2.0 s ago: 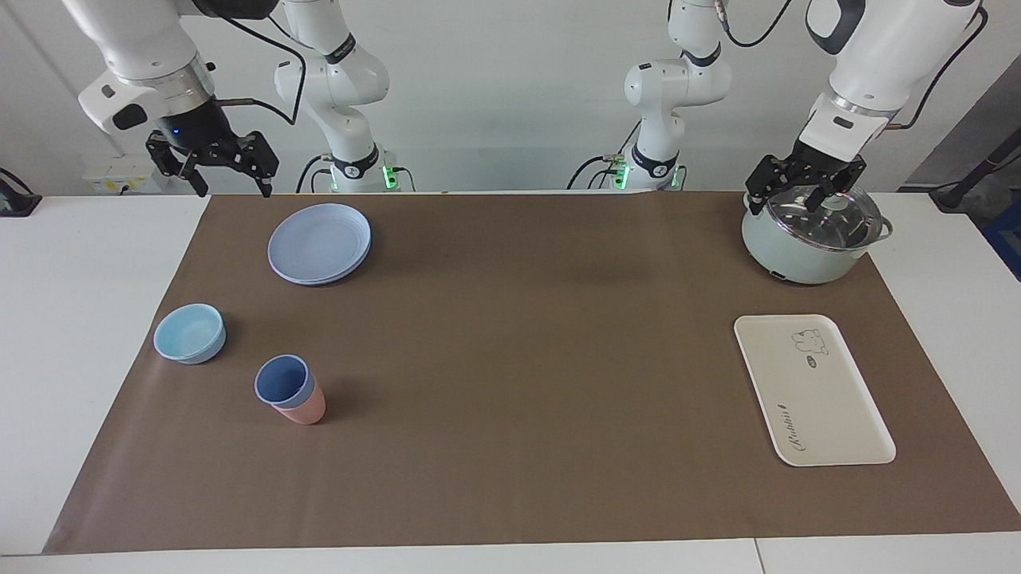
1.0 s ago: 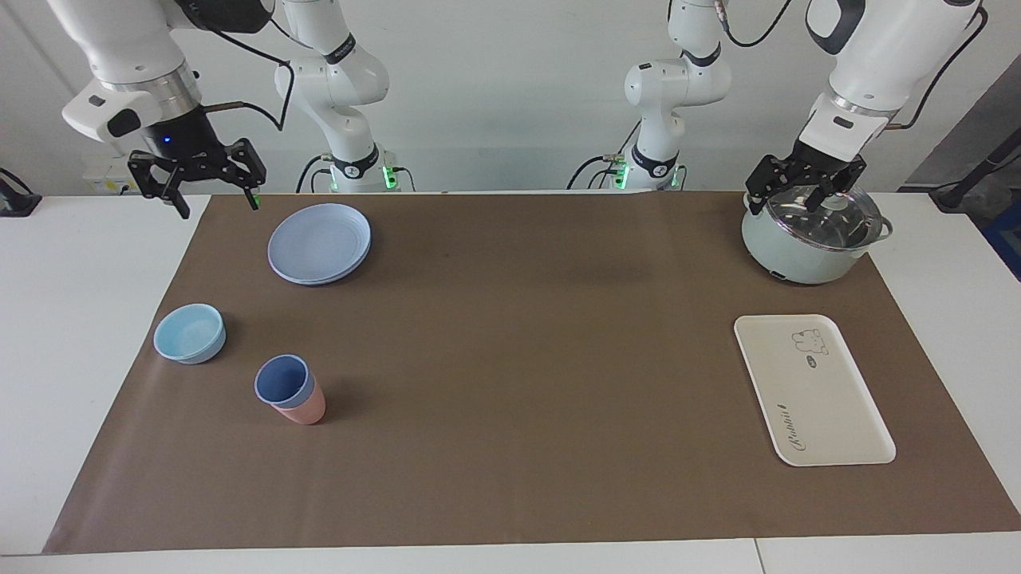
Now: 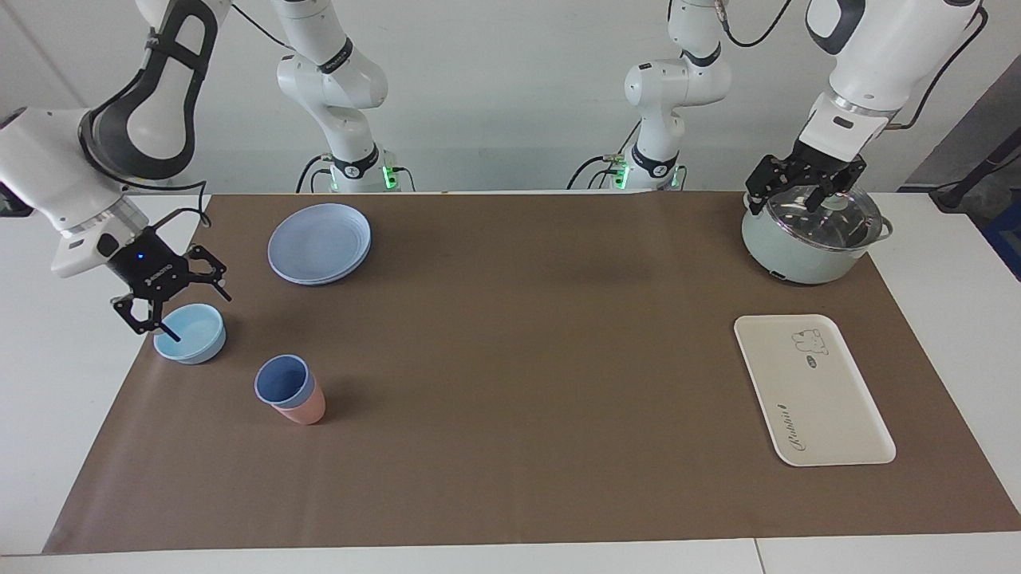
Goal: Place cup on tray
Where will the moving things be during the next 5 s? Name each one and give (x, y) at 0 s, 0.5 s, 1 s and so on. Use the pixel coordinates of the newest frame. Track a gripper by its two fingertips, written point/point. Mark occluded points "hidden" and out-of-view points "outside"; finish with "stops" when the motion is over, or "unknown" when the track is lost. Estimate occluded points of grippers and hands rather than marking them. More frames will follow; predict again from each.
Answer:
robot's left gripper: (757, 210)/(809, 207) (757, 210)/(809, 207) (757, 210)/(809, 207) (757, 210)/(809, 207) (754, 210)/(807, 207) (755, 210)/(807, 207) (755, 210)/(808, 207) (753, 210)/(806, 208) (749, 211)/(803, 210) (748, 211)/(801, 211) (660, 227)/(710, 232)
robot's right gripper: (192, 354)/(235, 317) (241, 386)/(274, 347) (268, 400)/(298, 358) (273, 405)/(303, 363) (274, 407)/(305, 364) (272, 413)/(305, 370) (281, 419)/(314, 377) (287, 421)/(319, 379) (296, 422)/(328, 379) (308, 420)/(335, 383) (307, 421)/(334, 383)

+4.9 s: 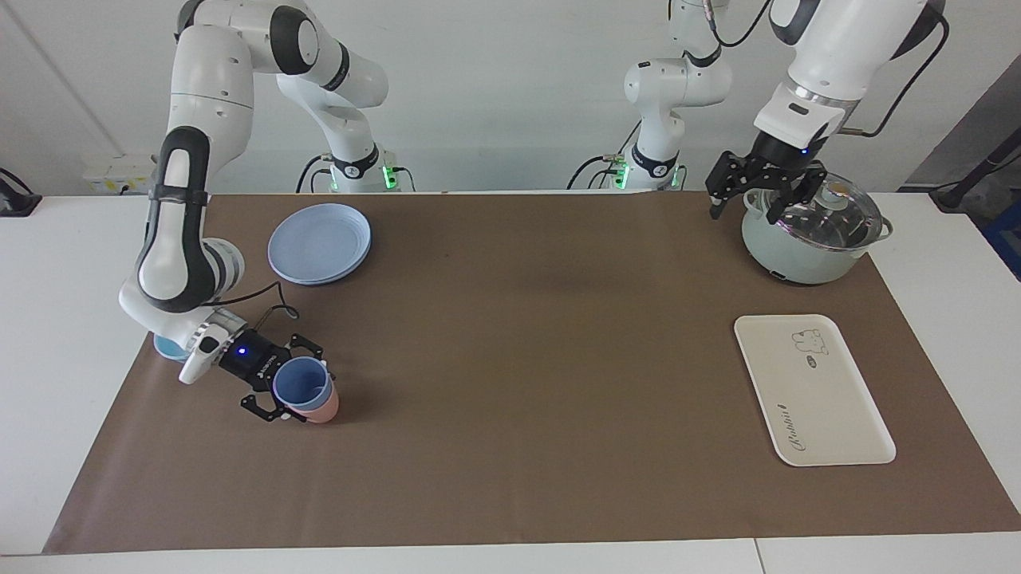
blue cup: (305, 387) (317, 367) (369, 335) (430, 330) (451, 329) (454, 327) (455, 328) (456, 326) (473, 325) (715, 362) (851, 369)
pink cup: (309, 395) (322, 376) (367, 343) (425, 337) (445, 334) (448, 332) (447, 333) (447, 333) (447, 333) (382, 348) (301, 362)
robot's left gripper: (686, 220)/(738, 225) (560, 272)/(606, 274) (536, 287)/(582, 289) (474, 288)/(514, 292) (476, 314)/(507, 314) (473, 330)/(494, 329) (481, 328)/(484, 328) (482, 327)/(484, 326) (548, 330)/(550, 330) (770, 355)/(772, 354) (921, 361)/(923, 361)
robot's right gripper: (307, 420)/(334, 383) (317, 404)/(345, 363) (361, 370)/(392, 329) (424, 364)/(454, 327) (433, 363)/(462, 327) (435, 363)/(463, 327) (433, 364)/(461, 328) (433, 363)/(462, 328) (433, 362)/(462, 327) (377, 379)/(411, 344) (281, 385)/(314, 345)

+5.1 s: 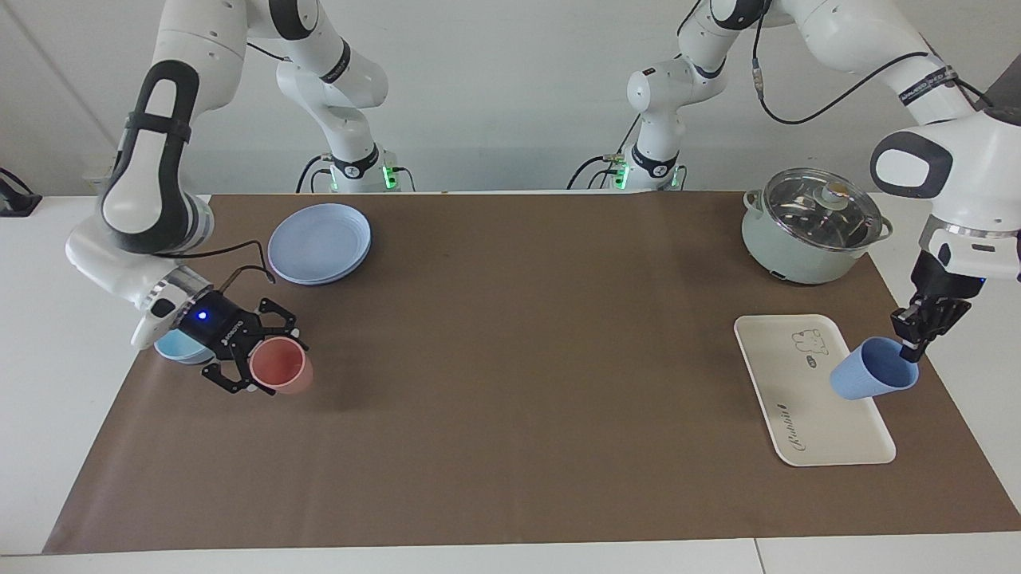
blue cup: (873, 368) (859, 370) (831, 381) stops
pink cup: (282, 365) (282, 387) (288, 400) (293, 401) stops
robot's left gripper: (912, 359)/(914, 358) (878, 365)/(880, 365) (863, 367)/(881, 363) (847, 337)/(897, 334) (756, 282)/(811, 280) (750, 203)/(806, 200) (762, 209)/(817, 205) stops
robot's right gripper: (277, 391)/(309, 352) (282, 423)/(310, 384) (285, 426)/(313, 387) (291, 426)/(318, 388) (289, 427)/(319, 383) (291, 418)/(319, 372) (275, 406)/(307, 357) (262, 354)/(303, 305) (223, 325)/(284, 298) (201, 253)/(263, 251) (182, 205)/(241, 210)

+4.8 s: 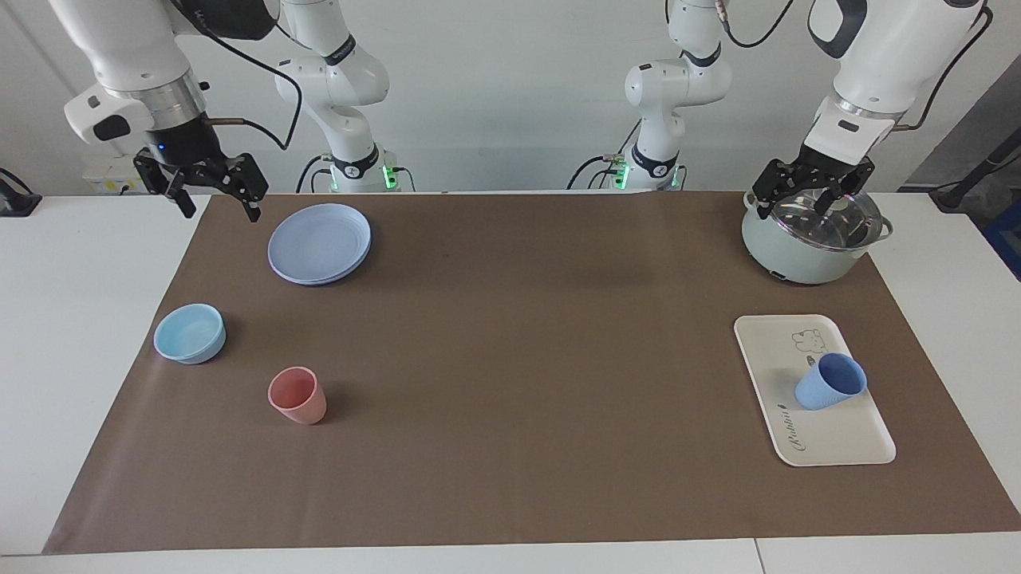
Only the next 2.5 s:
robot's right gripper: (194, 216)/(255, 220) (198, 202)/(257, 206) (211, 203)/(270, 205) (210, 193)/(269, 196) (209, 194)/(268, 194) (181, 193)/(240, 194)

